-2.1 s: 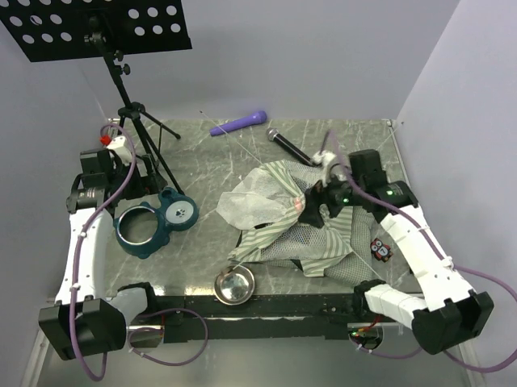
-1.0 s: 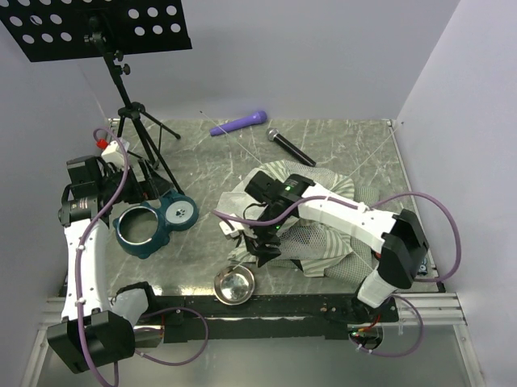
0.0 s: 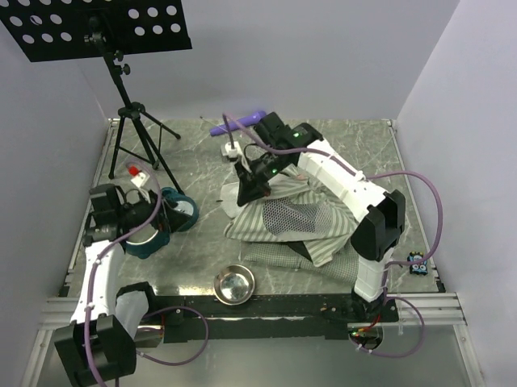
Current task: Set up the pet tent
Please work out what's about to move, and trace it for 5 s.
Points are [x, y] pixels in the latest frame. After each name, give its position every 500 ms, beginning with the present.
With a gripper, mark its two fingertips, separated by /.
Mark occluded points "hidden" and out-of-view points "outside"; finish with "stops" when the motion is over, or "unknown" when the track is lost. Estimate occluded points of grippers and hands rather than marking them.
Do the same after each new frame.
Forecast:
robot's left gripper: [178, 204]/[192, 217] [222, 215]/[230, 233] [236, 217]/[237, 233] [241, 222]/[239, 237] [245, 229]/[244, 233] [235, 228]/[235, 228] [226, 212]/[226, 212] [224, 214]/[225, 214] stops
robot's right gripper: [238, 205]/[238, 205] [239, 191]/[239, 191] [244, 200]/[244, 200] [247, 203]/[247, 203] [250, 206]/[250, 206] [259, 218]/[259, 218] [257, 215]/[257, 215] [254, 221]/[254, 221] [252, 221]/[252, 221] [249, 218]/[249, 218] [249, 217]/[249, 217]

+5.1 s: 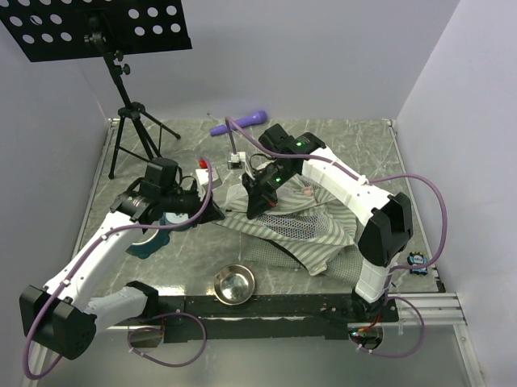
robot's left gripper: [223, 215]/[223, 216] [224, 215]/[224, 216] [223, 216]/[224, 218] [225, 217]/[226, 220] [232, 218]/[233, 222] [235, 221]/[235, 221] [233, 222]/[234, 224] [241, 225]/[241, 226] [240, 225]/[240, 225] [251, 220]/[252, 224] [250, 221]/[250, 222]
robot's right gripper: [249, 217]/[249, 217] [247, 214]/[247, 214] [245, 217]/[245, 217] [243, 222]/[243, 222] [242, 224]/[242, 224] [245, 224]/[245, 222] [250, 224]/[250, 224] [250, 225]/[250, 225] [255, 226]/[255, 226] stops

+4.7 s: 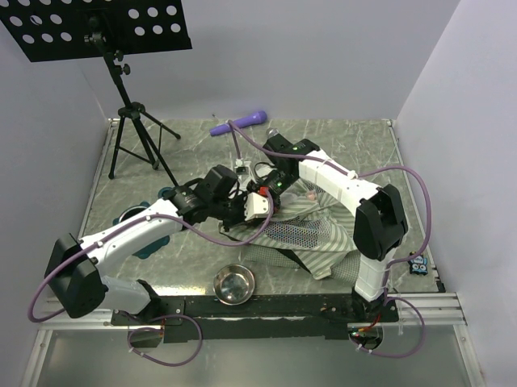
green striped pet tent with poles: [293, 223] [294, 223] [278, 213] [276, 213] [274, 213] [274, 213] [273, 213] [273, 213] [273, 213] [270, 212] [266, 212]
robot's left gripper: [251, 222]/[251, 223] [249, 220]/[249, 220] [223, 215]/[223, 215] [215, 217]/[215, 217] [215, 216]/[215, 217] [214, 215]/[214, 216] [213, 214]/[213, 215] [212, 214]/[212, 214] [212, 213]/[212, 214] [214, 191]/[217, 209] [247, 184]/[250, 196]
robot's right gripper: [254, 224]/[254, 224] [256, 223]/[256, 223] [290, 191]/[297, 183] [331, 189]/[343, 179] [308, 195]/[311, 186] [332, 192]/[332, 192] [326, 200]/[329, 187] [303, 201]/[303, 193] [314, 201]/[314, 197] [311, 198]/[311, 198] [306, 198]/[306, 198]

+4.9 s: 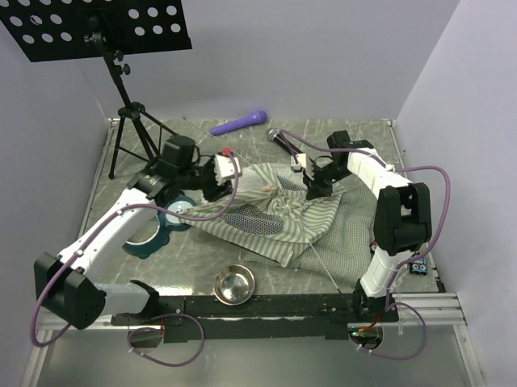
green striped pet tent with poles: [267, 212] [266, 212] [266, 213] [264, 213] [262, 213] [261, 206] [263, 194] [264, 187] [265, 179] [276, 159] [296, 132]
robot's left gripper: [233, 177]/[236, 191] [278, 196]/[279, 207] [290, 190]/[292, 202] [289, 196]/[289, 196] [281, 198]/[281, 199] [281, 183]/[281, 183] [277, 165]/[277, 165] [276, 156]/[276, 156] [277, 151]/[277, 151] [259, 149]/[259, 149] [267, 129]/[267, 130]
robot's right gripper: [307, 198]/[307, 198] [304, 197]/[304, 197] [304, 197]/[304, 197] [305, 197]/[305, 197] [324, 195]/[325, 189] [337, 159]/[347, 148] [340, 165]/[355, 166] [336, 164]/[350, 162] [325, 155]/[336, 156] [344, 116]/[344, 116] [362, 56]/[362, 56]

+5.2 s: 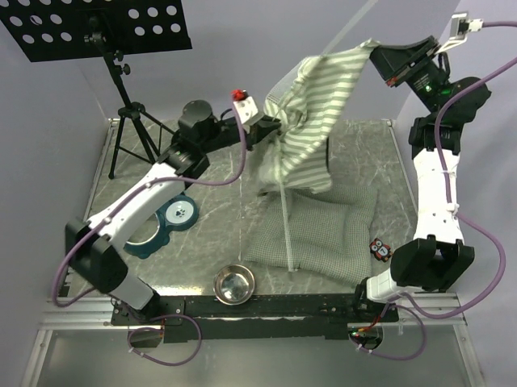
green striped pet tent with poles: [305, 121] [359, 124] [349, 150] [337, 165] [332, 170] [330, 176] [328, 178] [326, 184] [338, 184] [346, 184] [348, 186]
green checked cushion: [315, 227] [315, 227] [315, 227] [315, 227] [315, 227] [315, 227] [315, 227] [325, 229] [336, 232] stops
red owl toy: [380, 250] [380, 250] [380, 250] [380, 250] [380, 250] [380, 250] [380, 250] [389, 252] [401, 252] stops
robot's left gripper: [279, 121]/[280, 124] [263, 126]/[277, 152] [227, 94]/[248, 115] outside/[187, 13] outside outside outside outside [259, 94]/[259, 95] [286, 142]/[286, 142] [288, 170]/[288, 170]
robot's right gripper: [368, 44]/[368, 44] [381, 38]/[381, 38] [365, 71]/[365, 71] [339, 100]/[339, 100] [332, 105]/[332, 105] [324, 113]/[324, 113] [320, 118]/[320, 118] [314, 118]/[314, 118] [303, 124]/[303, 124] [297, 132]/[297, 132] [294, 134]/[294, 134]

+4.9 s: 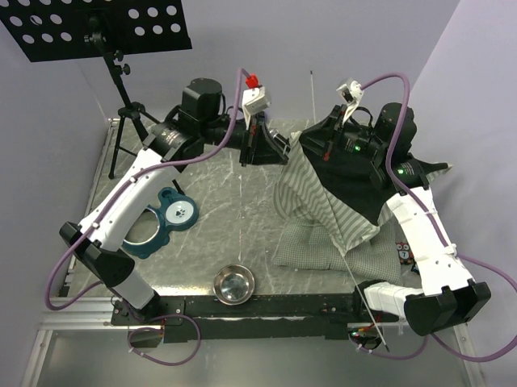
robot's left gripper: [288, 162]/[288, 163] [288, 175]/[288, 175] [288, 175]/[288, 175] [289, 175]/[289, 175] [289, 175]/[289, 175] [289, 177]/[289, 177] [288, 183]/[288, 183] stops
robot's right gripper: [294, 134]/[294, 134] [292, 137]/[292, 137] [292, 137]/[292, 137] [290, 138]/[290, 138] [290, 138]/[290, 138] [290, 141]/[290, 141] [288, 143]/[288, 143] stops

